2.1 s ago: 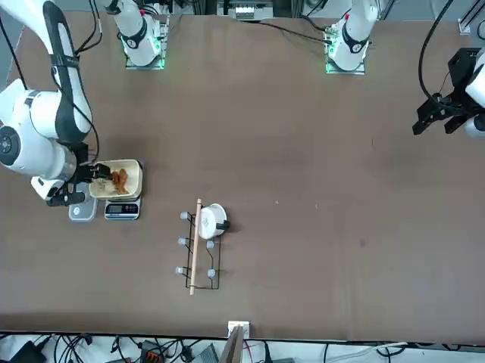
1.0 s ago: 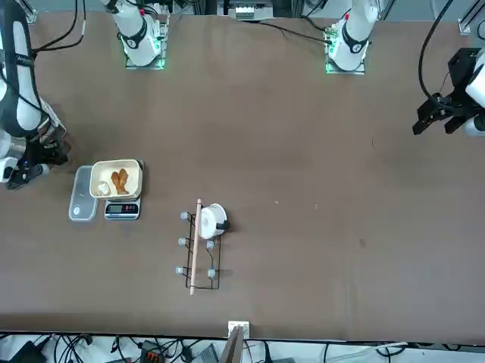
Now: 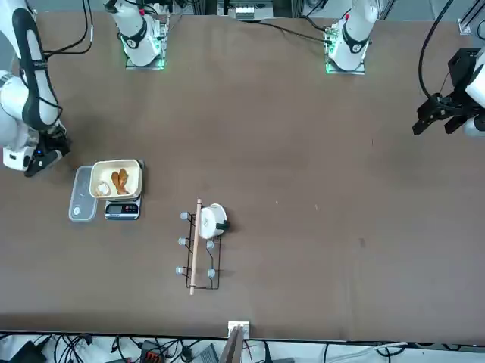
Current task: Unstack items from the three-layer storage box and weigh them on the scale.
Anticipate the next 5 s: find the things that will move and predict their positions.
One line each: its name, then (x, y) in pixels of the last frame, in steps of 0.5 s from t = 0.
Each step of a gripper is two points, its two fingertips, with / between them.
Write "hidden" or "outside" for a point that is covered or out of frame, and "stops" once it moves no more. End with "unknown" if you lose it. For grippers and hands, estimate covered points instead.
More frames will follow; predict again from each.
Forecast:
dark middle drawer with orange handle: (46, 141) (43, 135) (39, 129) (37, 126) (37, 126) (37, 126) hidden hidden hidden hidden hidden
left gripper: (60, 152)/(67, 148) (54, 147)/(62, 142) (48, 141)/(56, 137) (47, 140)/(54, 135) (49, 142)/(57, 137) (51, 144)/(59, 140) (53, 146)/(61, 142) (51, 144)/(59, 140) stops

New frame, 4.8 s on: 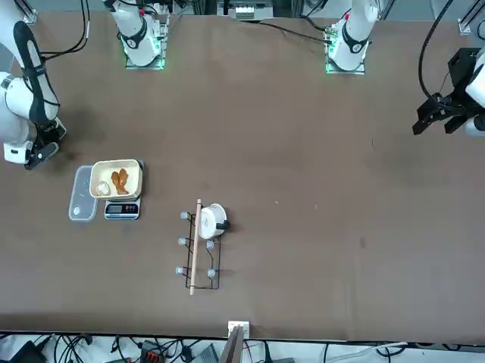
dark bottom drawer with orange handle: (46, 134) (46, 134) (46, 134) (46, 134) (46, 134) (46, 134) (50, 140) (54, 146) (57, 152) stops
left gripper: (51, 144)/(56, 141) (51, 144)/(55, 141) (51, 144)/(55, 141) (51, 144)/(55, 141) (51, 144)/(55, 141) (51, 144)/(56, 141) (56, 151)/(60, 148) (59, 157)/(64, 154) (63, 163)/(67, 160) (63, 166)/(69, 162) (61, 166)/(71, 161)

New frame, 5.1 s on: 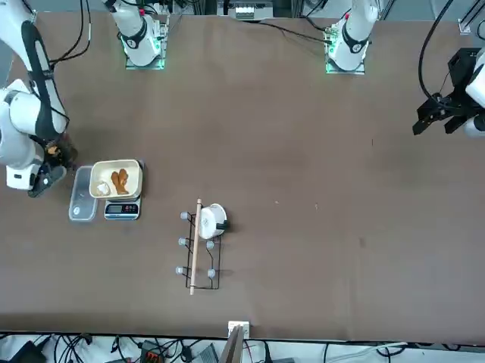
golden fried chicken piece: (56, 154) (56, 154) (56, 154) (56, 154) (56, 154) (55, 154) (68, 159) (81, 163) (103, 174) (111, 183) (109, 186)
left gripper: (61, 166)/(71, 160) (44, 153)/(55, 146) (48, 155)/(58, 148) (52, 157)/(62, 150) (52, 157)/(61, 151) (52, 157)/(60, 151) (68, 161)/(75, 155) (84, 165)/(90, 158) (104, 173)/(110, 166) (104, 178)/(109, 171) (79, 169)/(84, 162)

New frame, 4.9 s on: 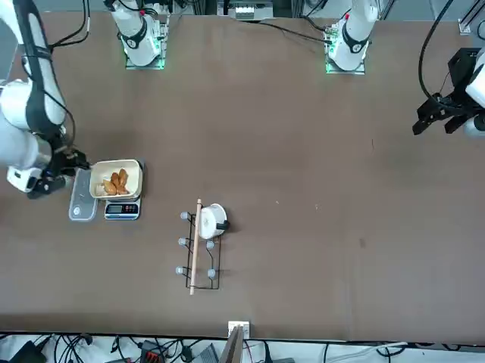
dark bottom drawer with orange handle: (58, 155) (58, 155) (58, 155) (55, 150) (52, 145) (49, 138) (47, 134) stops
left gripper: (86, 170)/(89, 163) (61, 165)/(67, 157) (67, 166)/(75, 161) (63, 161)/(71, 156) (59, 156)/(67, 151) (54, 149)/(62, 144) (52, 145)/(59, 140) (51, 144)/(59, 140) (50, 146)/(58, 142) (49, 149)/(57, 145) (56, 162)/(61, 156)

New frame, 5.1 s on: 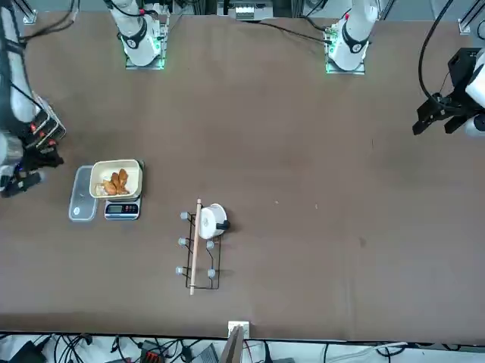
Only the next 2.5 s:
left gripper: (58, 166)/(63, 160) (72, 184)/(75, 178) (69, 182)/(71, 177) (66, 167)/(68, 160) (65, 148)/(68, 141) (64, 129)/(67, 122)

